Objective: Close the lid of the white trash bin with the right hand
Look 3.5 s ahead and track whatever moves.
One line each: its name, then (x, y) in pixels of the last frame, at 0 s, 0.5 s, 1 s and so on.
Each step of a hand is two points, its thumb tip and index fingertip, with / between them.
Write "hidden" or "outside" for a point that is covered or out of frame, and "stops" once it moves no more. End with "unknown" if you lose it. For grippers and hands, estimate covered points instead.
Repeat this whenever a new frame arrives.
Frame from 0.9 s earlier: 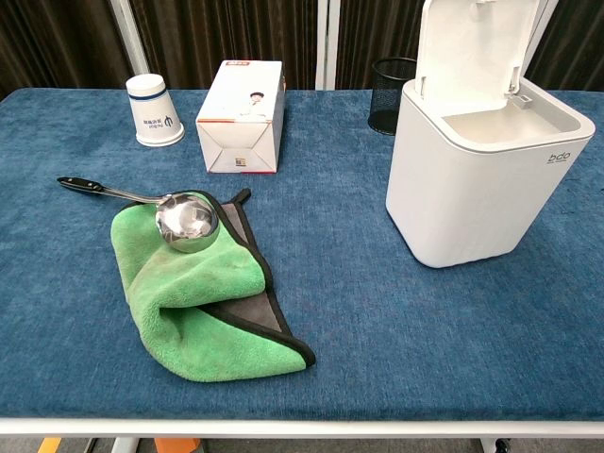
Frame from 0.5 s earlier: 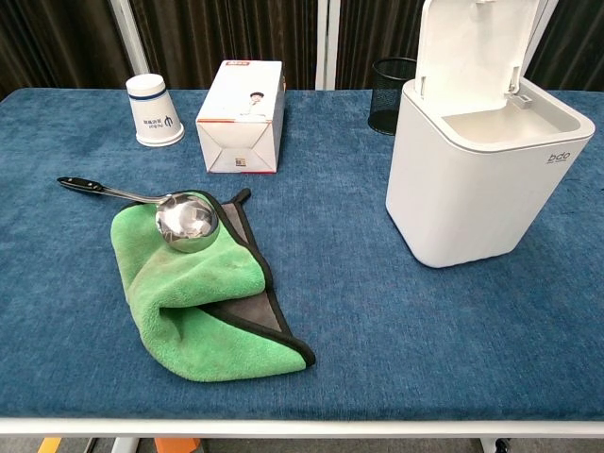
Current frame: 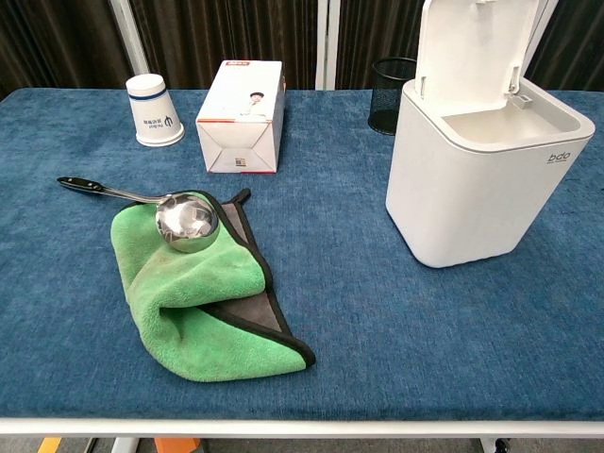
white trash bin lid: (473, 51) (473, 51) (473, 51) (484, 52) (506, 93) (498, 105) (494, 109) (494, 109)
right robot hand: outside (523, 54)/(535, 0) (456, 54)/(453, 0) (492, 62)/(469, 9) (542, 145)/(469, 64) (544, 174)/(473, 91) outside outside

